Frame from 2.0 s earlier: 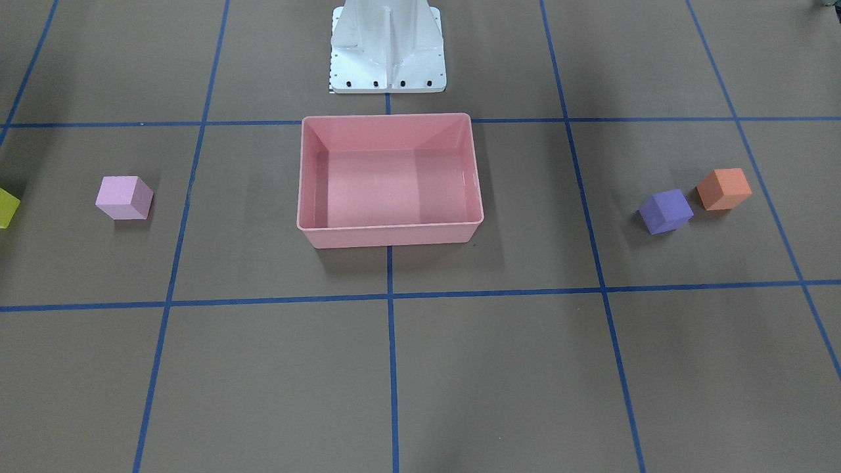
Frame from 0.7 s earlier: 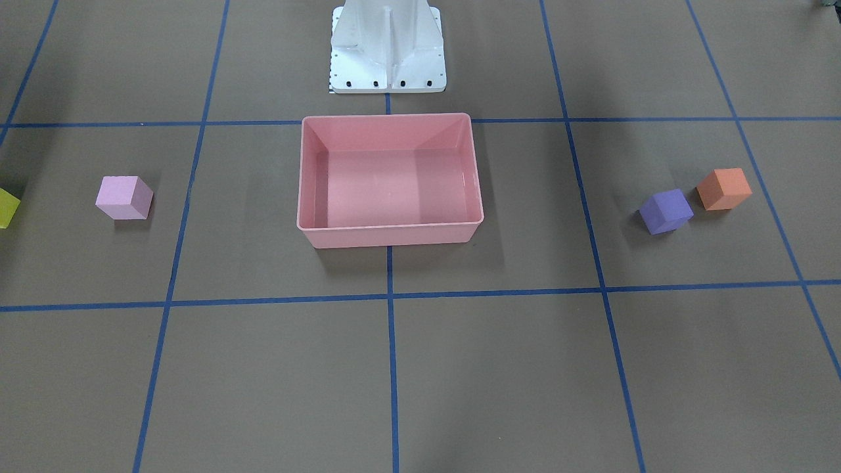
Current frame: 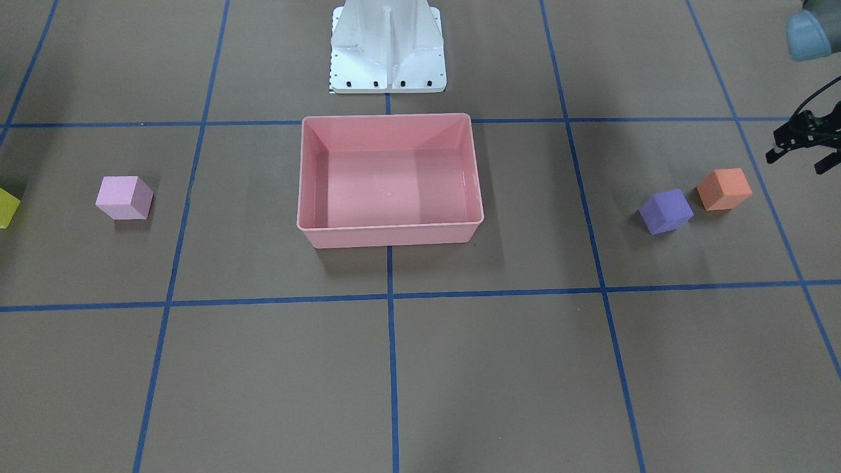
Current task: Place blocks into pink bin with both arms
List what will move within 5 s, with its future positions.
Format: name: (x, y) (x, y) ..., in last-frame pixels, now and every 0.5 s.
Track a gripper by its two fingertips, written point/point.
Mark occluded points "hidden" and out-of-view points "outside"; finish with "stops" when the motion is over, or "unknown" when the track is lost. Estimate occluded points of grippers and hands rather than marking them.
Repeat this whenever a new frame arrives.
orange block: (724, 189) (723, 190) (722, 190) (721, 190) (716, 188) (640, 172) (560, 156) (480, 139) (445, 147) (411, 154) (386, 159)
robot's left gripper: (816, 170)/(770, 160) (769, 185)/(727, 180) (748, 189)/(708, 185) (738, 192)/(705, 189) (726, 186)/(701, 183) (719, 171)/(691, 166) (651, 166)/(622, 161) (497, 141)/(466, 139) (428, 120)/(389, 120) (428, 118)/(381, 117) (428, 117)/(381, 117)
robot's right gripper: outside outside outside outside outside outside outside outside outside (49, 194)/(6, 192) (111, 194)/(66, 193)

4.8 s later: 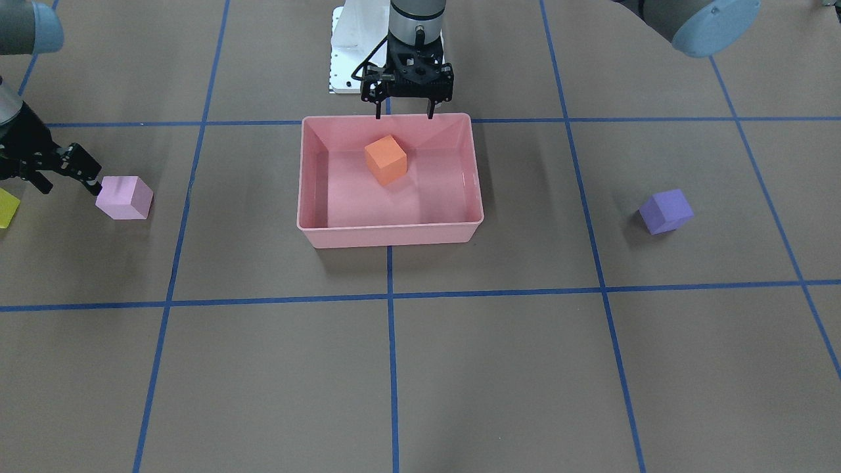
light pink block: (125, 197) (125, 197) (125, 197) (125, 197) (134, 194) (154, 191) (233, 187) (312, 183) (356, 183) stops
robot's left gripper: (428, 117)/(381, 117) (428, 117)/(381, 117) (430, 118)/(383, 118) (430, 118)/(383, 117) (478, 118)/(430, 113) (582, 143)/(531, 135) (668, 166)/(616, 155) (726, 209)/(677, 198) (737, 214)/(695, 213) (695, 206)/(658, 210) (681, 203)/(644, 207)
robot's right gripper: (98, 194)/(53, 193) (131, 191)/(86, 193) (148, 193)/(103, 196) (149, 202)/(115, 204) (149, 199)/(118, 201) (185, 192)/(153, 189) (270, 163)/(237, 156) (343, 150)/(311, 143) (364, 151)/(316, 141) (324, 163)/(272, 156) (295, 169)/(242, 163)

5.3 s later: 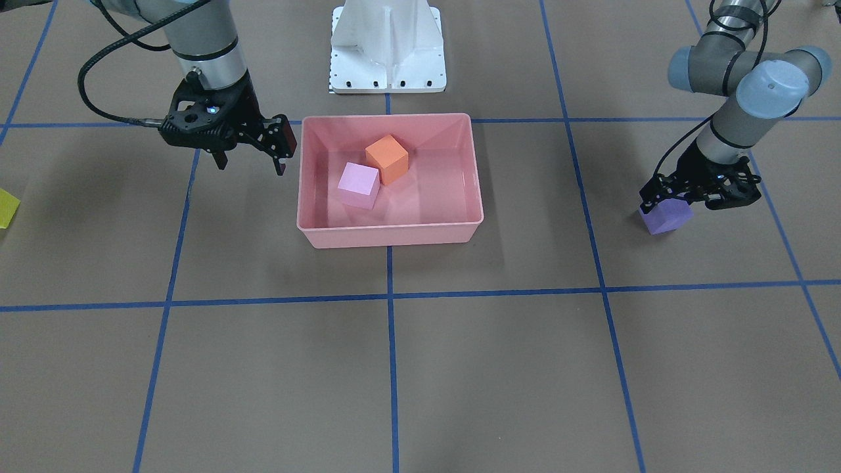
purple block: (666, 212) (628, 196) (589, 181) (544, 172) (483, 176) (421, 181) (414, 181) stops
robot's left gripper: (681, 205)/(644, 210) (664, 207)/(641, 208) (619, 182)/(593, 181) (506, 151)/(479, 149) (451, 142)/(410, 139) (450, 140)/(403, 136) stops
robot's right gripper: (280, 174)/(227, 169) (204, 190)/(146, 188) (89, 194)/(23, 196) (5, 194)/outside outside outside outside outside (4, 203)/outside stops

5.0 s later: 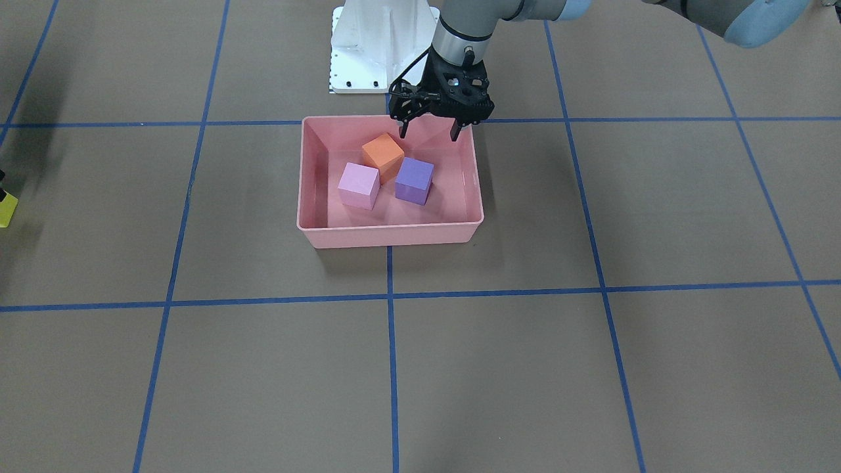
yellow block: (1, 208) (1, 208) (4, 208) (7, 208) (31, 194) (85, 178) (163, 162) (267, 143) (305, 157) (318, 183) (330, 209)
robot's left gripper: (451, 139)/(404, 136) (452, 140)/(405, 137) (477, 147)/(430, 142) (590, 168)/(540, 160) (763, 187)/(707, 172) outside outside outside stops
robot's right gripper: (9, 200)/outside (14, 201)/outside (14, 205)/outside (24, 204)/outside (48, 192)/(16, 191) (115, 177)/(85, 173) (216, 154)/(184, 147) (316, 140)/(284, 134) (335, 141)/(286, 129) (296, 162)/(243, 150) (205, 188)/(145, 181)

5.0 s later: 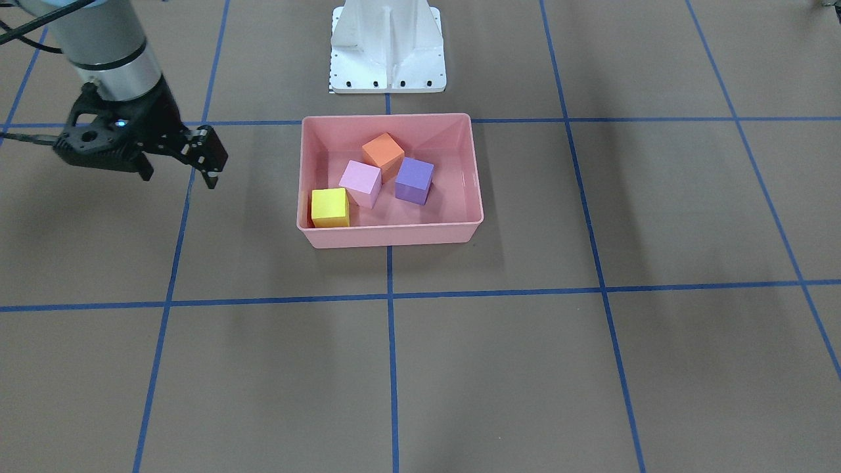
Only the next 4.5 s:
robot's right gripper: (209, 187)/(149, 180) (50, 203)/outside outside outside stops

